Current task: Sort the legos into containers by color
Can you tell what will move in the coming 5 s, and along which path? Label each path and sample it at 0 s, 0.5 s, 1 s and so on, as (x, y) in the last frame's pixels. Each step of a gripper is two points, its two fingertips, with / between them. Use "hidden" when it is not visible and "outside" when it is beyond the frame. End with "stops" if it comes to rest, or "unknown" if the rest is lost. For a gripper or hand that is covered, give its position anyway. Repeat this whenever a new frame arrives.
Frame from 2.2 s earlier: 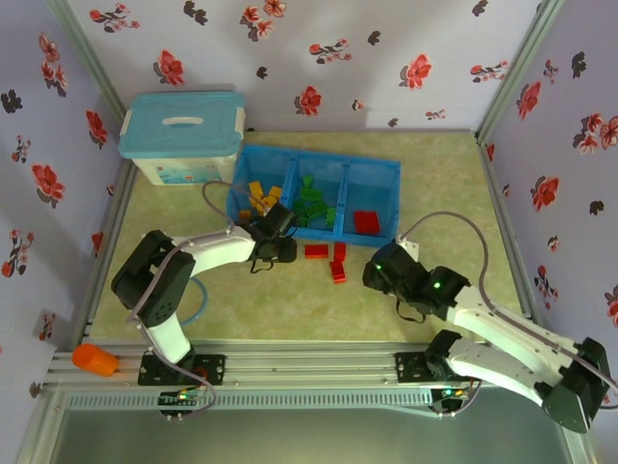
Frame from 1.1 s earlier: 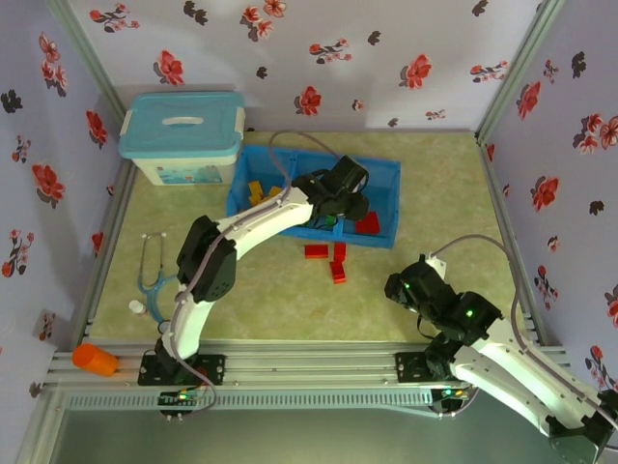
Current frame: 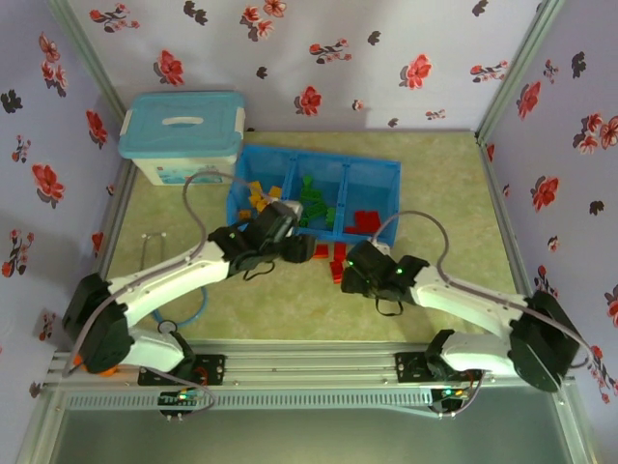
red lego brick: (338, 272) hidden hidden hidden hidden (362, 218) stops
red lego brick: (316, 251) (316, 251) (316, 251) (316, 251) (316, 251) (316, 251) (316, 251) (316, 251) (316, 251) (313, 255) (308, 271)
robot's left gripper: (289, 239)/(310, 243) (250, 274)/(271, 275) (243, 280)/(264, 280) (243, 299)/(263, 299) (245, 301)/(265, 302) (245, 299)/(268, 299) (271, 265)/(296, 265) (292, 246)/(314, 246) (297, 242)/(319, 243) (300, 243)/(318, 243) (292, 265)/(311, 267)
robot's right gripper: (350, 281)/(375, 285) (327, 275)/(350, 275) (331, 272)/(339, 272) (361, 224)/(370, 225) (365, 212)/(374, 213) (352, 211)/(378, 212) (359, 239)/(387, 242) (364, 278)/(390, 284) (369, 284)/(392, 291) stops

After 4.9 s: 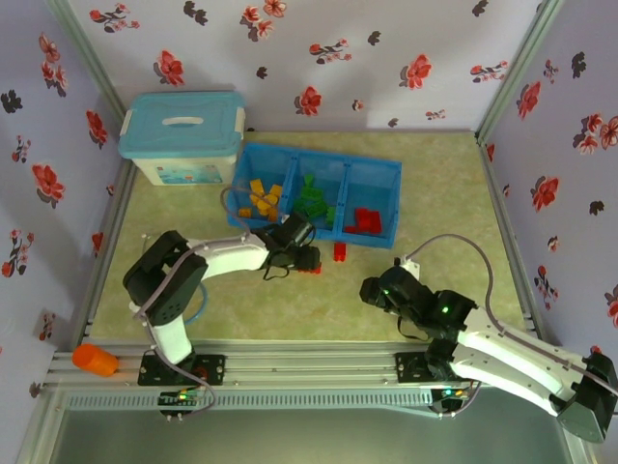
red lego brick: (309, 267) (304, 284) hidden hidden hidden hidden hidden (377, 219) stops
robot's left gripper: (295, 259)/(314, 260) (290, 271)/(315, 273) (292, 282)/(318, 285) (297, 281)/(317, 284) (335, 227)/(356, 231) (361, 211)/(381, 215) (365, 205)/(389, 209) (349, 203)/(376, 209) (294, 247)/(320, 252) (250, 282)/(274, 283) (238, 289)/(263, 289)
robot's right gripper: (367, 287)/(390, 294) (361, 288)/(384, 295) (360, 288)/(384, 295) (376, 285)/(399, 293) (391, 291)/(415, 302) (390, 291)/(412, 302) (390, 294)/(411, 304) (383, 296)/(406, 305) (357, 278)/(384, 283) (337, 260)/(358, 262) (330, 250)/(346, 251)

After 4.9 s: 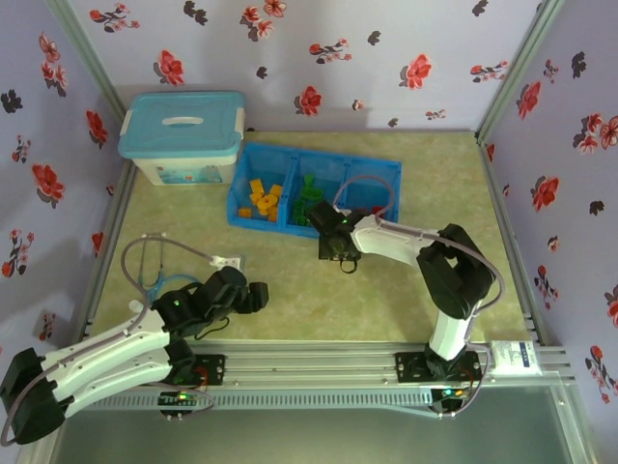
robot's left gripper: (239, 289)/(264, 289) (238, 290)/(262, 289) (237, 289)/(262, 288) (237, 290)/(262, 289) (241, 285)/(265, 285) (239, 282)/(263, 282) (237, 283)/(260, 283) (233, 283)/(257, 283) (212, 271)/(243, 270) (177, 259)/(214, 255) (163, 249)/(202, 245)
robot's right gripper: (329, 251)/(347, 252) (334, 250)/(342, 250) (333, 252)/(348, 252) (336, 255)/(345, 255) (348, 233)/(357, 233) (381, 216)/(390, 218) (366, 188)/(391, 191) (374, 202)/(401, 206) (384, 208)/(413, 214) (411, 219)/(449, 229) (426, 238)/(464, 248)

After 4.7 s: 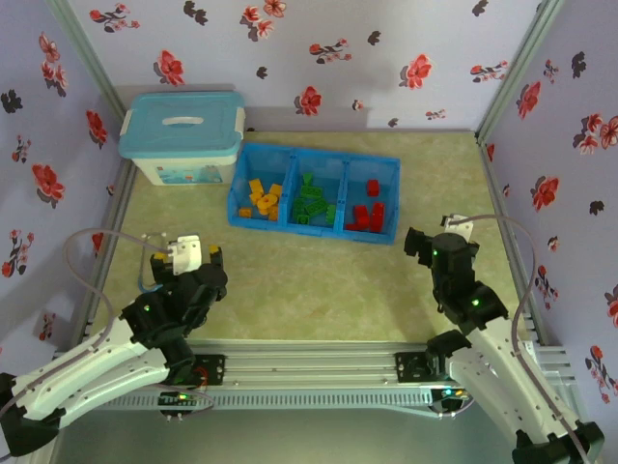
robot's left gripper: (168, 251)/(208, 246) (159, 253)/(197, 248) (151, 255)/(188, 245) (135, 259)/(171, 243) (137, 254)/(172, 237) (131, 250)/(164, 231) (134, 248)/(166, 229) (169, 223)/(205, 219) (168, 221)/(204, 219) (161, 217)/(196, 212) (169, 217)/(203, 214)
robot's right gripper: (419, 229)/(457, 239) (431, 242)/(469, 254) (432, 246)/(468, 258) (445, 241)/(479, 258) (439, 231)/(472, 246) (445, 223)/(476, 240) (438, 223)/(469, 237) (421, 221)/(454, 230) (424, 203)/(457, 212) (426, 210)/(459, 220) (416, 212)/(448, 218)

